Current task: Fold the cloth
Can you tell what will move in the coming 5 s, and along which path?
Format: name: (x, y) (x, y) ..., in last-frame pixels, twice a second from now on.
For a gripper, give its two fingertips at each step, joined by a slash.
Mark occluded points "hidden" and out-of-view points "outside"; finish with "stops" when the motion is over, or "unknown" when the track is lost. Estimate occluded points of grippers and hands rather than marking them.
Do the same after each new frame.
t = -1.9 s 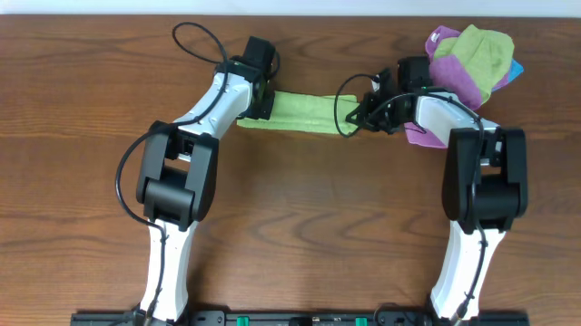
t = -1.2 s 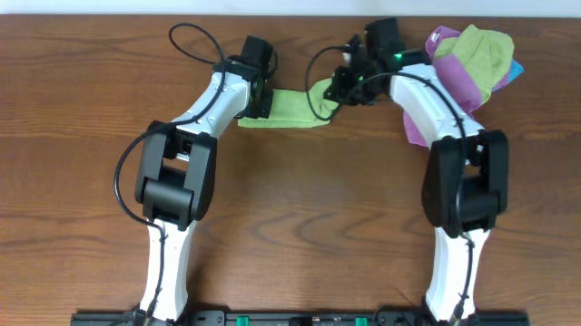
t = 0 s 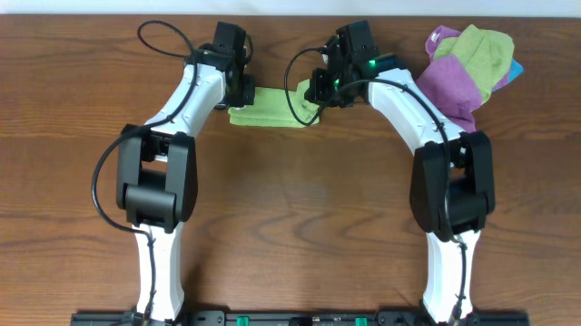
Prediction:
light green cloth: (275, 106) (271, 104) (267, 103) (264, 103) stops
robot's left gripper: (237, 98)/(238, 98) (201, 77)/(202, 77) (174, 80)/(175, 79) (171, 79)/(172, 79) (171, 79)/(172, 79) (171, 79)/(172, 79) (171, 77)/(172, 77) (171, 77)/(172, 76) (158, 77)/(159, 76) (151, 80)/(173, 73) (185, 87)/(207, 83)
robot's right gripper: (307, 96)/(307, 96) (303, 86)/(303, 86) (285, 85)/(285, 85) (267, 92)/(267, 92) (259, 102)/(259, 102) (255, 101)/(255, 101) (254, 102)/(254, 102) (230, 101)/(259, 104) (219, 100)/(244, 103) (295, 79)/(328, 90) (357, 81)/(407, 75)

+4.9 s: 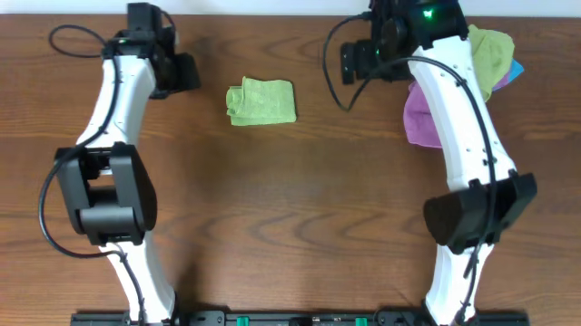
light green cloth: (261, 101) (261, 101) (261, 101) (261, 101) (261, 101) (262, 101) (263, 101) (265, 102) (261, 97) (229, 80) (203, 77)
robot's left gripper: (176, 86)/(198, 80) (199, 93)/(221, 90) (203, 95)/(225, 91) (212, 91)/(236, 89) (213, 96)/(237, 91) (212, 95)/(238, 83) (228, 110)/(250, 97) (238, 117)/(249, 109) (244, 113)/(245, 113) (204, 84)/(204, 84) (169, 87)/(169, 87)
robot's right gripper: (348, 75)/(396, 73) (393, 109)/(454, 101) (405, 196)/(462, 195) (373, 193)/(419, 195) (372, 190)/(418, 194) (372, 190)/(418, 194) (373, 192)/(418, 195) (373, 192)/(418, 196) (373, 195)/(418, 198) stops

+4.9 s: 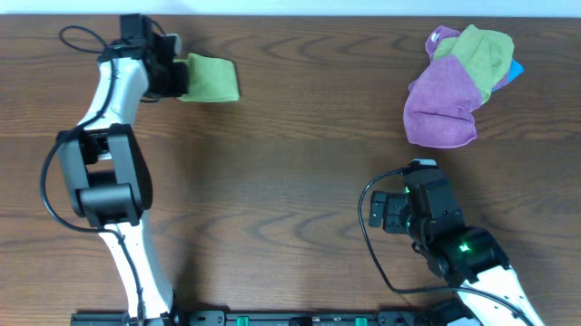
light green cloth: (208, 79) (182, 71) (156, 63) (140, 57) stops
robot's left gripper: (179, 87)/(180, 87) (140, 75)/(140, 75) (133, 75)/(133, 75) (114, 65)/(115, 65) (116, 60)/(118, 60) (85, 57)/(127, 58) (108, 31)/(109, 31) (146, 32)/(146, 32) (134, 47)/(134, 47) (136, 58)/(137, 58) (147, 60)/(148, 60)

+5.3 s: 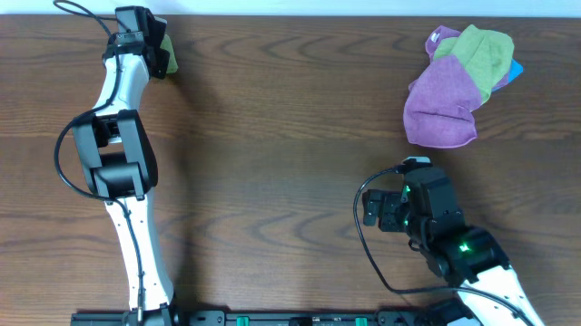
robot's left gripper: (149, 61)/(150, 62) (152, 73)/(153, 73) (149, 67)/(149, 67) (151, 58)/(152, 58) (154, 24)/(155, 24) (168, 57)/(169, 57) (152, 107)/(169, 107) (95, 129)/(170, 128) (111, 139)/(182, 139) (27, 195)/(109, 183) (14, 262)/(85, 231)
robot's right gripper: (365, 196)/(409, 198) (365, 196)/(409, 198) (365, 196)/(409, 198) (365, 196)/(409, 198) (375, 192)/(421, 195) (391, 186)/(439, 193) stops

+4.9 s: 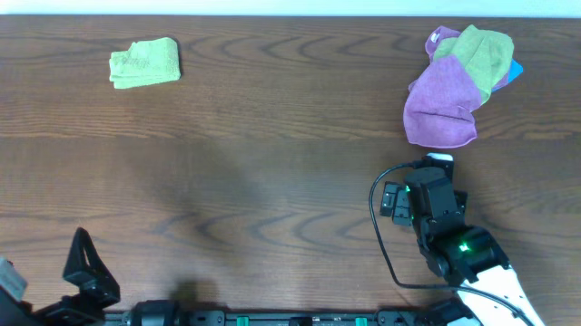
robot's left gripper: (6, 257)/(81, 227) (52, 240)/(110, 213) (95, 219)/(145, 199) (105, 210)/(151, 192) (131, 201)/(180, 200) (136, 199)/(184, 199) stops
robot's right gripper: (392, 186)/(440, 193) (392, 186)/(440, 193) (392, 186)/(440, 193) (392, 186)/(440, 193) (392, 186)/(440, 193) (392, 186)/(440, 193) (392, 187)/(440, 193) (392, 187)/(440, 193) (450, 173)/(498, 193) (429, 186)/(479, 193) (433, 184)/(484, 191)

